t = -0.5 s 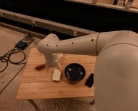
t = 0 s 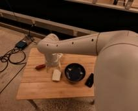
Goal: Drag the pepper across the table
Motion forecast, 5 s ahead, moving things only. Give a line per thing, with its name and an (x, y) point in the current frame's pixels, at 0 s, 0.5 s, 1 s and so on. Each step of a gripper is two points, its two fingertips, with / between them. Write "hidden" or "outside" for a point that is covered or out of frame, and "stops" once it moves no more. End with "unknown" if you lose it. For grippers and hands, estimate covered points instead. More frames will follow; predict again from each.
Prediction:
robot's right gripper: (48, 73)/(62, 71) (48, 73)/(62, 71) (48, 73)/(62, 71) (48, 73)/(62, 71) (48, 73)/(62, 71) (46, 75)/(58, 71) (39, 77)/(50, 71) (37, 76)/(45, 68) (37, 74)/(42, 65) (38, 74)/(42, 65) (38, 73)/(41, 64)

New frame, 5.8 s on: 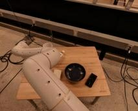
robot's right gripper: (38, 72)/(40, 64) (38, 69)/(39, 67) (37, 69)/(37, 68) (35, 70)/(35, 70) (32, 72)/(32, 72) (29, 74)/(29, 73) (26, 75)/(26, 74) (24, 76)/(24, 75) (20, 78)/(20, 77) (17, 78)/(17, 77) (17, 78)/(18, 77)

